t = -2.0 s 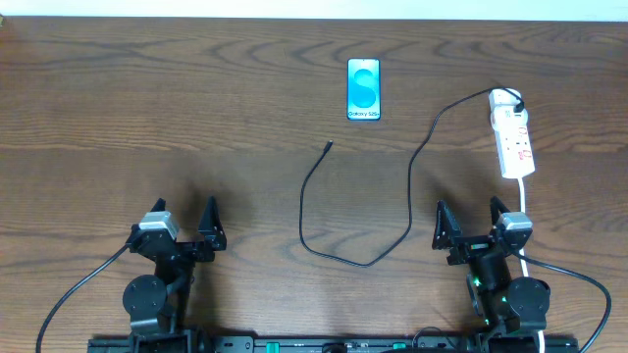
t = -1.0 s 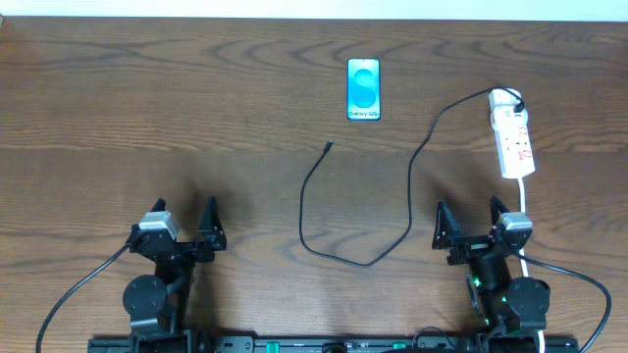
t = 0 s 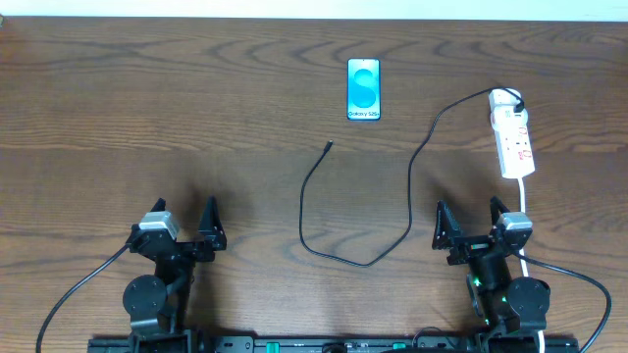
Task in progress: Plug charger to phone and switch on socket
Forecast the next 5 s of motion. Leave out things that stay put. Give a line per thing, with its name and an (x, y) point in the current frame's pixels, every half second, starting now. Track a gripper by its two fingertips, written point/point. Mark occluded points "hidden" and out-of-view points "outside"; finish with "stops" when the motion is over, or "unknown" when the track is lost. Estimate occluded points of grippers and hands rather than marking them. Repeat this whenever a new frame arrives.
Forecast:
robot's left gripper: (164, 202)/(211, 199) (180, 188)/(227, 198) (139, 168)/(194, 173) (175, 167)/(222, 158) (213, 158)/(259, 159) (216, 127)/(266, 132) (259, 116)/(306, 111) (253, 111)/(303, 106) (275, 99)/(319, 96) (328, 88)/(370, 91) (346, 91)/(387, 97)

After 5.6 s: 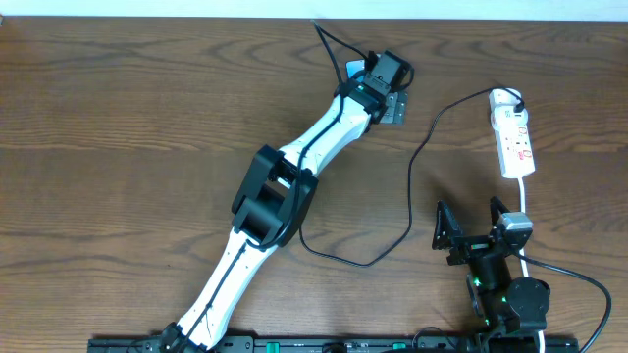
blue-screen smartphone: (365, 90) (367, 90) (369, 90) (368, 90) (367, 90) (363, 89) (359, 88) (358, 87) (358, 86) (350, 96) (334, 121)
robot's left gripper: (354, 97)/(393, 104) (342, 96)/(382, 95) (347, 99)/(387, 93) (352, 99)/(393, 93) (351, 102)/(391, 96) (348, 105)/(387, 102) (332, 99)/(371, 96) (330, 86)/(369, 94) (333, 90)/(365, 100) (329, 103)/(359, 112) (318, 132)/(350, 130)

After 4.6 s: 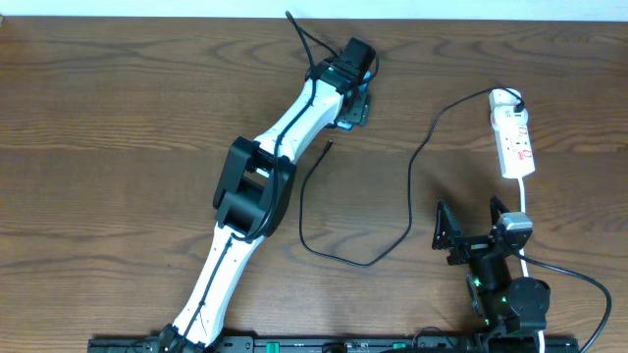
blue-screen smartphone: (348, 98) (333, 127) (335, 144) (335, 146) (332, 143) stops
black charger cable: (409, 183) (413, 191) (420, 199) stops
robot's left gripper: (325, 108)/(356, 116) (317, 138)/(350, 135) (322, 161)/(355, 161) (317, 161)/(359, 162) (307, 154)/(348, 153) (301, 116)/(344, 114) (306, 125)/(347, 128) (313, 126)/(354, 132) (307, 126)/(347, 131) (307, 130)/(348, 134) (311, 134)/(352, 134)

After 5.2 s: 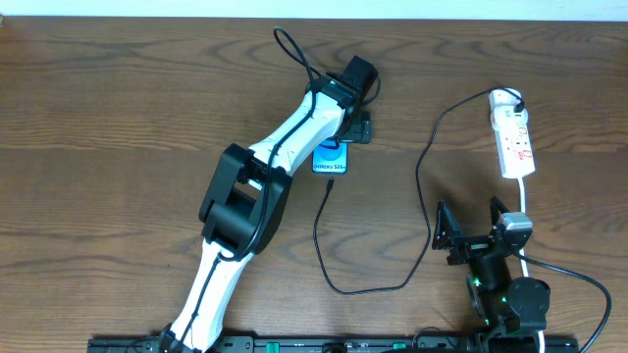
blue-screen smartphone: (331, 143) (331, 143) (331, 143) (330, 144) (329, 147) (329, 147) (329, 147) (328, 147) (333, 132) (338, 117) (334, 104)
robot's left gripper: (316, 132)/(357, 134) (313, 136)/(354, 138) (313, 136)/(354, 138) (316, 136)/(350, 137) (315, 139)/(348, 141) (311, 138)/(352, 140) (310, 142)/(350, 144) (315, 142)/(346, 144) (314, 138)/(345, 139) (330, 118)/(365, 113) (316, 101)/(331, 76)

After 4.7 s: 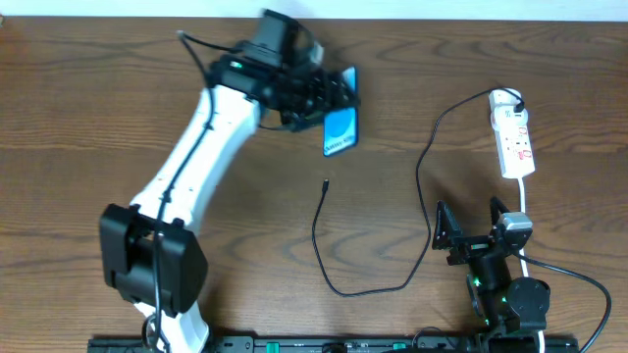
blue-screen smartphone: (341, 111) (329, 100) (317, 89) (314, 85) (313, 81) stops
robot's left gripper: (329, 114)/(357, 100) (312, 97)/(322, 68) (313, 96)/(319, 65) (311, 98)/(318, 64) (309, 92)/(316, 53) stops
robot's right gripper: (441, 202)/(490, 196) (441, 202)/(490, 196) (440, 200)/(486, 193) (439, 201)/(474, 193) (442, 200)/(475, 200) (439, 176)/(487, 172) (369, 170)/(414, 156) (301, 129)/(359, 110) (282, 105)/(340, 100) (297, 88)/(333, 88) (298, 86)/(326, 87)

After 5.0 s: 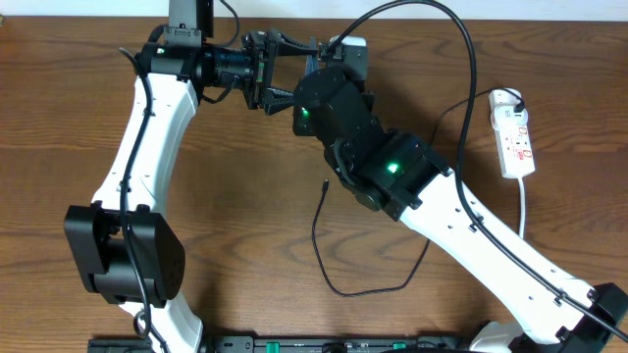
blue-screen smartphone: (313, 79) (312, 79) (311, 78) (316, 76) (331, 72) (349, 67) (334, 66) (323, 67) (317, 67) (323, 65) (329, 67)
robot's left gripper: (307, 91)/(314, 52) (307, 91)/(314, 52) (307, 91)/(314, 52) (306, 90)/(314, 52) (307, 85)/(316, 37) (309, 85)/(314, 37) (310, 81)/(313, 42) (313, 75)/(314, 50) (313, 75)/(314, 50) (314, 64)/(314, 61) (308, 62)/(309, 60)
robot's right gripper: (298, 86)/(326, 87) (303, 82)/(325, 83) (305, 85)/(311, 85) (310, 84)/(310, 84) (340, 68)/(340, 68) (343, 65)/(343, 65) (327, 67)/(327, 67) (311, 76)/(311, 76) (317, 73)/(317, 73) (317, 71)/(317, 73) (330, 29)/(354, 76)

